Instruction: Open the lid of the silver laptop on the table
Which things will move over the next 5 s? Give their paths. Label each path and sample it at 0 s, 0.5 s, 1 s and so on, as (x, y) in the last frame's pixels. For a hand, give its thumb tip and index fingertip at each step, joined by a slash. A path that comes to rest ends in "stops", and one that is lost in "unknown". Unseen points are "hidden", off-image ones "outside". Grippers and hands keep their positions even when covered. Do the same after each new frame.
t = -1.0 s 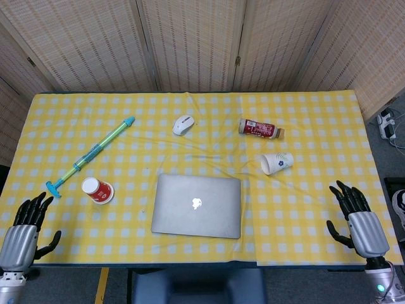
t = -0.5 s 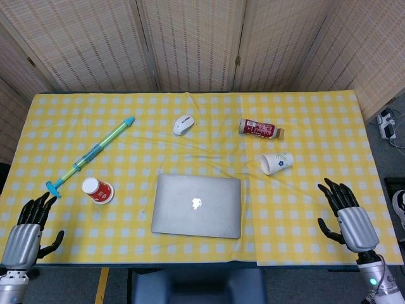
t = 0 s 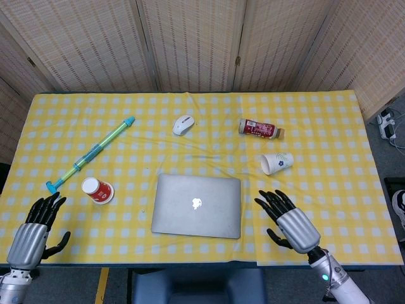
silver laptop: (197, 206) (197, 206) (197, 206) (197, 206) (197, 205) (198, 203) (198, 199) (197, 196) (198, 193) stops
left robot hand: (69, 232)/(66, 198) (65, 237)/(61, 202) (65, 235)/(61, 200) (65, 234)/(61, 199) (64, 234)/(60, 199) (64, 234)/(60, 199) (64, 234)/(60, 199) (69, 233)/(65, 199) (88, 235)/(92, 204) (115, 235)/(132, 214) (139, 231)/(158, 214)
right robot hand: (268, 229)/(255, 199) (214, 241)/(194, 216) (199, 239)/(178, 216) (190, 237)/(170, 216) (189, 235)/(169, 214) (189, 233)/(170, 212) (189, 230)/(170, 210) (189, 224)/(169, 206) (188, 216)/(169, 198) (188, 212)/(170, 194) (188, 211)/(170, 193)

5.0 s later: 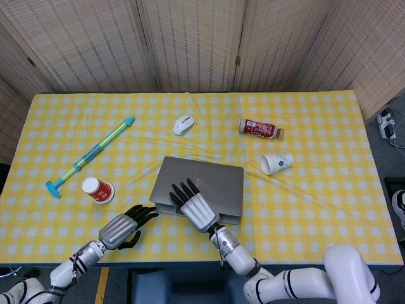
silver laptop: (198, 190) (198, 189) (199, 189) (198, 187) (198, 185) (197, 184) (197, 183) (197, 181) (197, 173) (197, 166) (197, 164)
left robot hand: (139, 231)/(158, 214) (149, 229)/(167, 213) (151, 229)/(169, 215) (151, 228)/(169, 214) (151, 228)/(169, 214) (151, 227)/(168, 213) (149, 228)/(167, 213) stops
right robot hand: (188, 211)/(170, 193) (188, 210)/(169, 192) (189, 210)/(170, 193) (189, 210)/(171, 194) (192, 208)/(175, 187) (193, 202)/(176, 178) (200, 183)/(181, 158) (210, 159)/(193, 133) (221, 137)/(208, 111) (230, 124)/(220, 97) (233, 121)/(224, 93)

